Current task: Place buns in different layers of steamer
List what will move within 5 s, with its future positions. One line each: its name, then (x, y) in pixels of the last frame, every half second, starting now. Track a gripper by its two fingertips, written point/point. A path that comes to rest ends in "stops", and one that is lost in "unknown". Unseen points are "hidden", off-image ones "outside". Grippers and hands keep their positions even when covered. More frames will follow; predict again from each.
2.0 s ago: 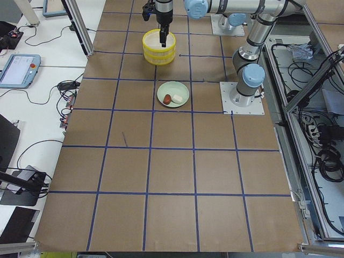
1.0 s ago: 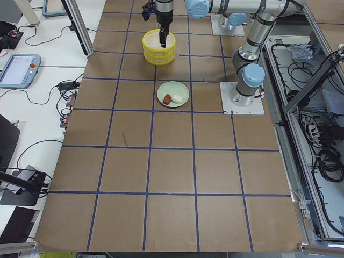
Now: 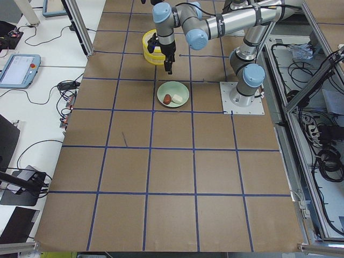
white bun: (177, 99) (177, 99) (175, 93) (168, 74) (161, 55) (157, 45) (157, 47) (157, 48) (157, 49) (157, 49) hidden
brown bun: (167, 99) (167, 99) (167, 99) (165, 97) (162, 96) (161, 95) (161, 95) (161, 95) (161, 95) (161, 95) (159, 93)
yellow steamer layer: (159, 43) (158, 42) (158, 37) (158, 24) (158, 10) (158, 2) (158, 2) (158, 1) (157, 8) (155, 21) (155, 30)
left gripper: (170, 74)/(168, 70) (174, 91)/(172, 86) (175, 97)/(174, 91) (168, 78)/(167, 72) (161, 58)/(160, 53) (156, 47)/(156, 43) (153, 50)/(154, 46) (151, 53)/(153, 48) (152, 67)/(154, 62) (155, 90)/(157, 84) (155, 96)/(157, 91)
right gripper: outside outside (160, 32)/(159, 29) outside outside outside outside outside outside (158, 17)/(157, 15) (159, 21)/(158, 18)

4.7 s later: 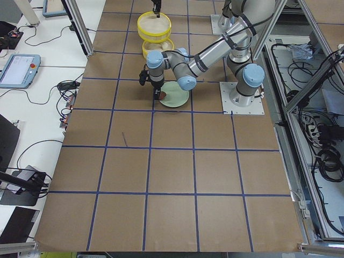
brown bun: (161, 95) (158, 91) (154, 87) (151, 66) (151, 62) (151, 61) (151, 60) (153, 51) (154, 41) (155, 34) (155, 39)
yellow steamer layer: (154, 27) (156, 33) (157, 39) (158, 42) stops
left gripper: (156, 99)/(158, 94) (155, 94)/(156, 90) (153, 89)/(154, 85) (151, 68)/(152, 64) (151, 63)/(152, 59) (151, 62)/(152, 58) (151, 61)/(152, 58) (152, 52)/(153, 48) (154, 43)/(155, 39) (155, 35)/(157, 32) (155, 38)/(157, 34)
right gripper: (158, 17)/(157, 15) (159, 23)/(158, 21) (161, 30)/(160, 27) (161, 33)/(160, 30) (162, 33)/(160, 30) (162, 32)/(161, 28) outside outside outside outside outside

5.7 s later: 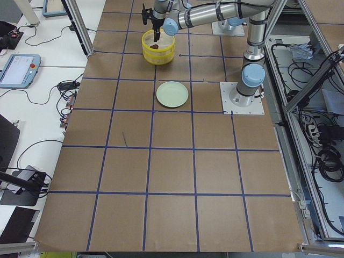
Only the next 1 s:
left gripper: (155, 42)/(158, 38) (154, 49)/(156, 45) (153, 54)/(154, 49)

